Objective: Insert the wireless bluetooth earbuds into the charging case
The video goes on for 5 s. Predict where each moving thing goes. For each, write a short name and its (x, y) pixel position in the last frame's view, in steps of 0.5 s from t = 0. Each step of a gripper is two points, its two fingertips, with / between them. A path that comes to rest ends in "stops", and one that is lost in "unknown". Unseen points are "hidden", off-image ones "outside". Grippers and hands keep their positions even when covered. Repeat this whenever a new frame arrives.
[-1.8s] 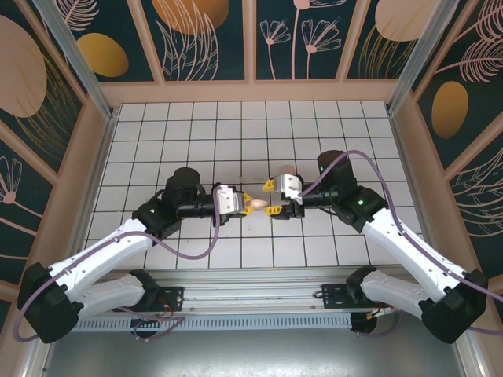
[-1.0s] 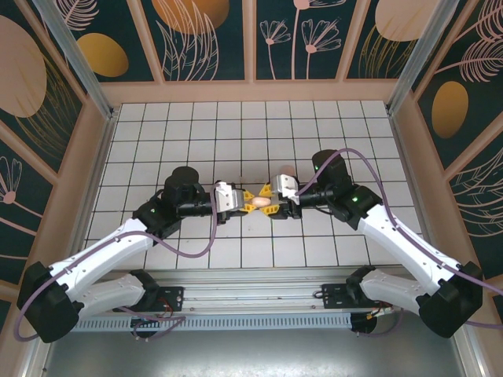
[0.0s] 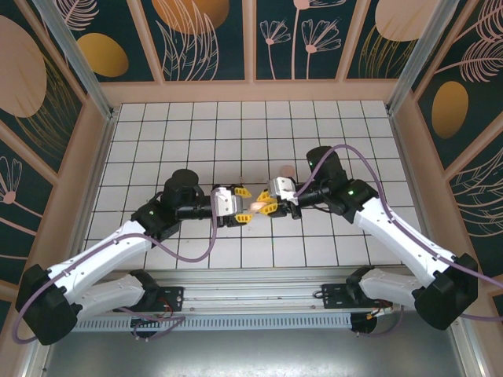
pink earbud charging case: (259, 206) (258, 208) (256, 209) (257, 205) (256, 204) (257, 204) (257, 204) (257, 202) (251, 197) (224, 176) (190, 160)
robot's left gripper: (251, 197)/(253, 215) (250, 200)/(251, 217) (253, 205)/(253, 219) (255, 203)/(255, 218) (255, 203)/(256, 213) (254, 202)/(255, 213) (254, 203)/(254, 209) (254, 204)/(254, 209) (252, 203)/(253, 208) (232, 185)/(234, 189) (195, 167)/(198, 169)
robot's right gripper: (260, 210)/(259, 204) (258, 212)/(257, 207) (259, 212)/(258, 207) (258, 208)/(257, 202) (258, 208)/(256, 202) (258, 207)/(257, 202) (258, 208)/(258, 200) (263, 197)/(263, 186) (264, 195)/(265, 182) (264, 182)/(267, 172) (256, 163)/(263, 160)

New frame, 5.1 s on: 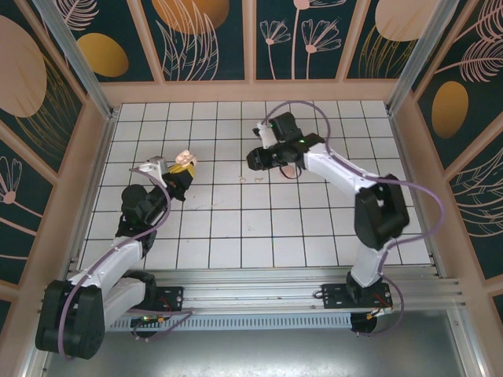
pink earbud charging case: (185, 159) (183, 159) (183, 159) (184, 160) (185, 161) (185, 161) (185, 160) (185, 161) (189, 158) (199, 156) (216, 162)
robot's left gripper: (187, 165)/(190, 166) (184, 165)/(188, 166) (185, 166)/(188, 167) (185, 167)/(189, 168) (186, 168)/(190, 169) (186, 167)/(190, 168) (186, 167)/(190, 168) (186, 167)/(190, 168) (189, 166)/(192, 168) (197, 161)/(200, 164) (217, 167)/(219, 170)
robot's right gripper: (249, 163)/(257, 161) (244, 174)/(254, 171) (250, 176)/(260, 172) (252, 184)/(262, 181) (253, 179)/(263, 176) (253, 177)/(263, 174) (255, 180)/(263, 178) (257, 183)/(263, 181) (258, 182)/(263, 181) (260, 184)/(265, 184) (262, 184)/(267, 185)

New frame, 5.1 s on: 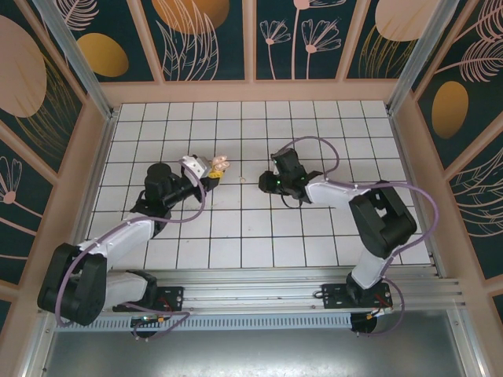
pink earbud charging case: (220, 163) (227, 169) (229, 171) (229, 169) (229, 169) (229, 168) (232, 168) (234, 167) stops
pink wireless earbud: hidden hidden (244, 167) (236, 164) (233, 164) (233, 166) (234, 167) (237, 167) stops
robot's left gripper: (218, 168)/(221, 172) (225, 173)/(227, 177) (226, 175)/(229, 179) (226, 173)/(229, 177) (226, 172)/(228, 176) (226, 172)/(228, 176) (231, 173)/(233, 177) (233, 172)/(234, 176) stops
robot's right gripper: (262, 183)/(266, 183) (255, 172)/(259, 172) (244, 168)/(248, 166) (238, 165)/(241, 163) (236, 164)/(239, 162) (229, 167)/(238, 163) (243, 160)/(253, 153) (256, 160)/(262, 156) (248, 163)/(251, 161) stops

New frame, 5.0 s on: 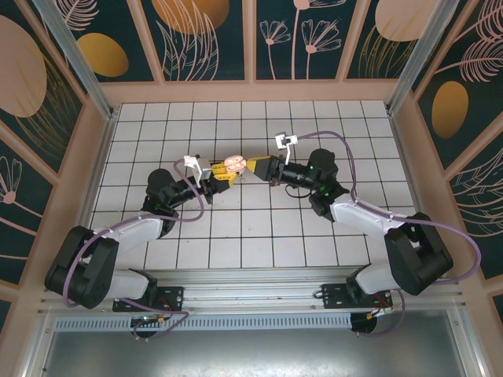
pink earbud charging case: (235, 164) (234, 163) (234, 164) (235, 164) (235, 164) (235, 164) (235, 164) (234, 164) (234, 164) (228, 160) (223, 157)
pink wireless earbud: (239, 165) (238, 165) (238, 165) (239, 166) (239, 166) (239, 166) (239, 166) (238, 166) (238, 165) (232, 161) (227, 157)
robot's right gripper: (248, 163)/(248, 162) (243, 166)/(244, 165) (242, 166)/(243, 164) (253, 167)/(255, 164) (251, 168)/(253, 166) (251, 168)/(252, 167) (247, 166)/(248, 165) (243, 165)/(244, 165) (241, 166)/(242, 165) (238, 167)/(240, 166) (248, 154)/(254, 153)

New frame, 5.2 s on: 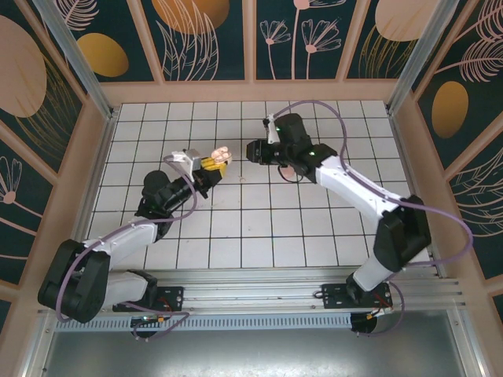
pink earbud charging case: (221, 156) (194, 152) stops
pink wireless earbud: (225, 156) (197, 152) stops
pink wireless earbud: (243, 180) (243, 180) (243, 180) (242, 180) (237, 183) (235, 183) (236, 185) (236, 187) stops
robot's left gripper: (221, 161)/(223, 164) (195, 160)/(198, 160) stops
robot's right gripper: (248, 151)/(257, 151) (243, 171)/(253, 172) (233, 173)/(242, 173) (231, 177)/(238, 177) (226, 180)/(234, 180) (224, 173)/(232, 172) (224, 182)/(231, 181) (227, 180)/(235, 179) (230, 175)/(238, 174) (232, 184)/(241, 183) (227, 186)/(233, 186)

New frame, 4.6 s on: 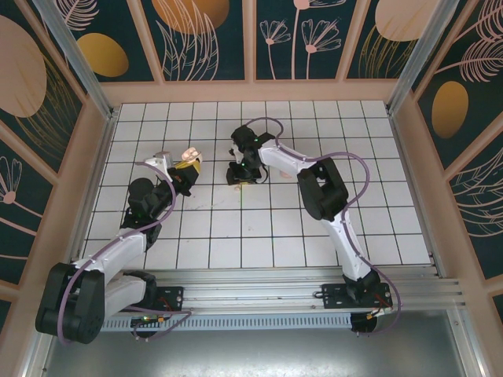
robot's right gripper: (232, 184)/(240, 183) (225, 188)/(231, 187) (221, 193)/(228, 191) (224, 190)/(233, 191) (223, 198)/(233, 199) (227, 198)/(237, 199) (223, 187)/(232, 188) (222, 182)/(231, 182) (228, 187)/(237, 188) (226, 193)/(235, 193) (225, 191)/(233, 192)

